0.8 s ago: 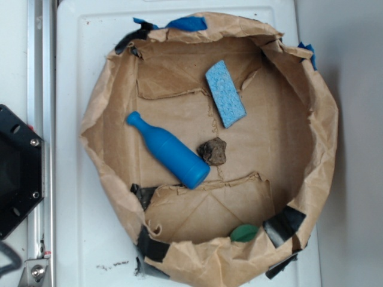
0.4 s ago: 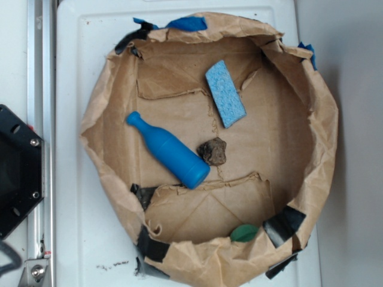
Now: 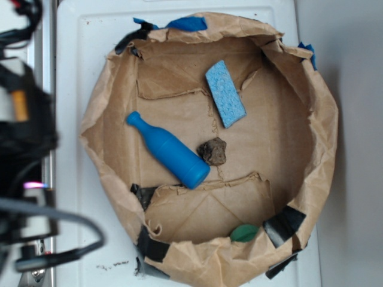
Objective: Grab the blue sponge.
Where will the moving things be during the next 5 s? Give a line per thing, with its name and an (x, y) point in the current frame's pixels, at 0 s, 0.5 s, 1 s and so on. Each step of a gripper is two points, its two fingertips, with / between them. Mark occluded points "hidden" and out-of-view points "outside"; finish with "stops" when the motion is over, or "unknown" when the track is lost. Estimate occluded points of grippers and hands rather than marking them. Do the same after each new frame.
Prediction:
robot's right gripper: (42, 121)/(49, 214) (131, 121)/(145, 205) (212, 131)/(195, 207) (223, 136)/(197, 210) (251, 135)/(207, 190) (257, 133)/(208, 168) (253, 125)/(208, 156) (255, 125)/(210, 152) (255, 125)/(210, 152) (254, 132)/(201, 160) (258, 98)/(208, 128)

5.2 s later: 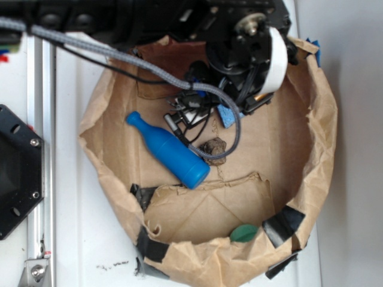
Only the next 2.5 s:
blue sponge: (226, 94) (226, 94) (226, 96) (223, 97) (216, 97) (200, 119)
robot's right gripper: (257, 94)/(208, 123) (256, 89)/(210, 119) (254, 105)/(215, 129) (247, 112)/(217, 131) (247, 110)/(216, 139) (234, 116)/(218, 164)

